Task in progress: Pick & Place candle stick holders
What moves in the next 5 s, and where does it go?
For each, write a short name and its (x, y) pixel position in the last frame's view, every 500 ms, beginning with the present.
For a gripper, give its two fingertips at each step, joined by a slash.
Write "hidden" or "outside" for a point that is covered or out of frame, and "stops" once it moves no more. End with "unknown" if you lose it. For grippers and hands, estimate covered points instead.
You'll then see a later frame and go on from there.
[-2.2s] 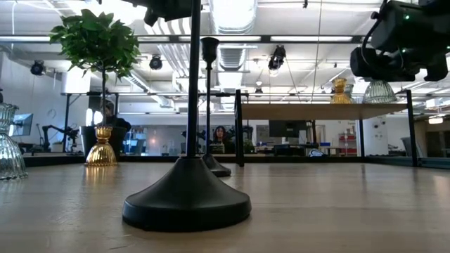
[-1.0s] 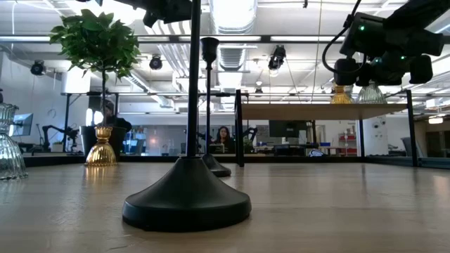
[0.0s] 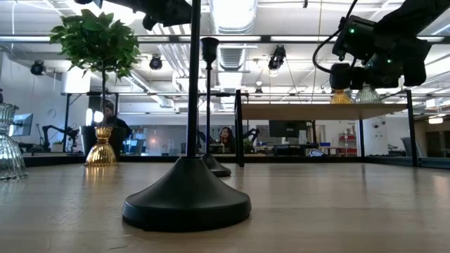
robot's left gripper: (193, 20)/(199, 16) (193, 20)/(199, 16) (193, 20)/(199, 16) (193, 20)/(199, 16) (193, 20)/(199, 16) (193, 18)/(199, 14) (193, 15)/(199, 11) (190, 7)/(195, 3) outside outside outside
robot's right gripper: (358, 91)/(370, 90) (352, 90)/(368, 88) (354, 84)/(372, 81) (357, 76)/(378, 73) (353, 69)/(374, 67) (348, 38)/(368, 37) outside outside outside outside outside

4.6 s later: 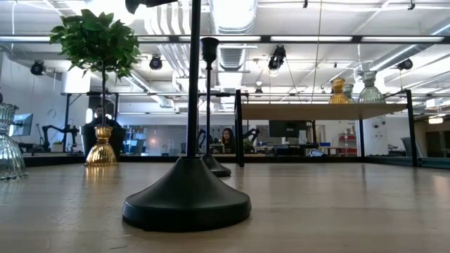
amber ribbed glass candle holder: hidden hidden hidden hidden hidden hidden (385, 138) (330, 141) (319, 143) (323, 132) (358, 130)
robot's right gripper: outside outside outside outside outside outside (395, 130)/(396, 131) (347, 135)/(348, 136) (338, 133)/(343, 136) (330, 113)/(330, 113) (366, 101)/(367, 101)

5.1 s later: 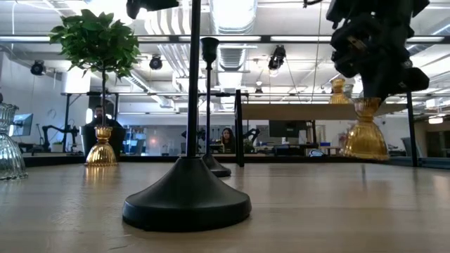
amber ribbed glass candle holder: (366, 130) (380, 145) (374, 146) (371, 146) (371, 146) (371, 146) (371, 146) (371, 146) (364, 135) (355, 122) (347, 109)
robot's left gripper: (177, 3)/outside (179, 1)/outside (179, 1)/outside (179, 2)/outside (179, 2)/outside (179, 3)/outside (179, 15)/(183, 10) stops
robot's right gripper: (371, 106)/(371, 106) (384, 122)/(384, 123) (371, 124)/(375, 126) (353, 98)/(360, 104) (390, 60)/(392, 66) (404, 120)/(405, 121) (384, 144)/(393, 144) (369, 145)/(383, 144) (355, 144)/(370, 142) (351, 144)/(362, 142) (338, 118)/(347, 119)

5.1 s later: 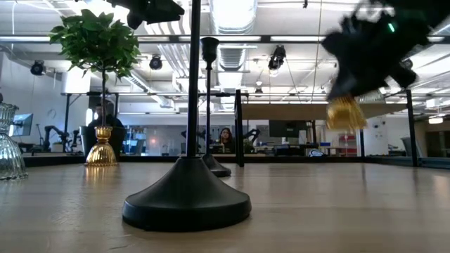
amber ribbed glass candle holder: (345, 106) (305, 86) (272, 72) (262, 86) (257, 92) (254, 92) stops
robot's right gripper: (328, 100)/(336, 102) (286, 53)/(292, 55) (262, 67)/(268, 68) (255, 84)/(261, 85) (252, 92)/(257, 93) (248, 92)/(253, 93) (247, 94)/(252, 96) (248, 97)/(253, 98) (246, 97)/(253, 99) (244, 96)/(254, 99) (241, 93)/(255, 97)

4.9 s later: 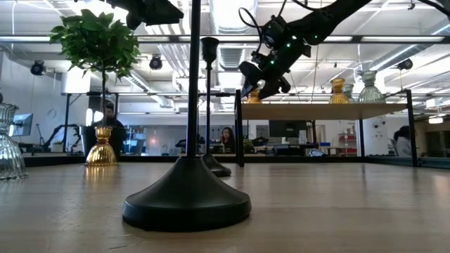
clear ribbed glass candle holder: (4, 142) (4, 142) (4, 142) (4, 142) (4, 142) (4, 142) (4, 142) (4, 142) (4, 142) (11, 142) (49, 143)
robot's left gripper: (178, 20)/(182, 16) (178, 20)/(182, 16) (178, 20)/(182, 16) (172, 18)/(176, 13) (155, 10)/outside (131, 41)/(131, 32) (81, 61)/(73, 51) outside outside outside (39, 136)/(24, 129)
robot's right gripper: (242, 95)/(255, 99) (238, 75)/(251, 79) (250, 12)/(259, 20) outside (320, 2)/(320, 2) (318, 41)/(318, 41) (319, 52)/(319, 52) (318, 54)/(318, 54) (318, 54)/(318, 54) (318, 54)/(318, 54) (312, 48)/(312, 48)

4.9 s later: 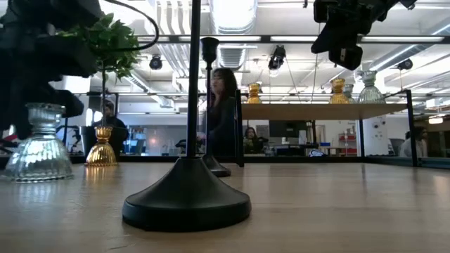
clear ribbed glass candle holder: (40, 143) (85, 143) (103, 143) (103, 143) (101, 143) (110, 126) (139, 59) (202, 39) (220, 34) (228, 32) (235, 30)
robot's left gripper: (23, 135)/(6, 127) (84, 134)/(75, 131) (114, 82)/(109, 75) (109, 102)/(106, 93) (112, 121)/(108, 113) (115, 116)/(114, 114) (143, 33)/(143, 31) (198, 24)/(199, 22) (217, 20)/(218, 18) stops
robot's right gripper: (313, 50)/(313, 50) (312, 48)/(312, 48) (312, 48)/(312, 48) (312, 48)/(312, 48) (312, 48)/(312, 48) (312, 48)/(312, 48) (303, 37)/(303, 37) (270, 1)/(270, 1) (239, 5)/(240, 7) (226, 13)/(231, 18) (227, 16)/(233, 20)

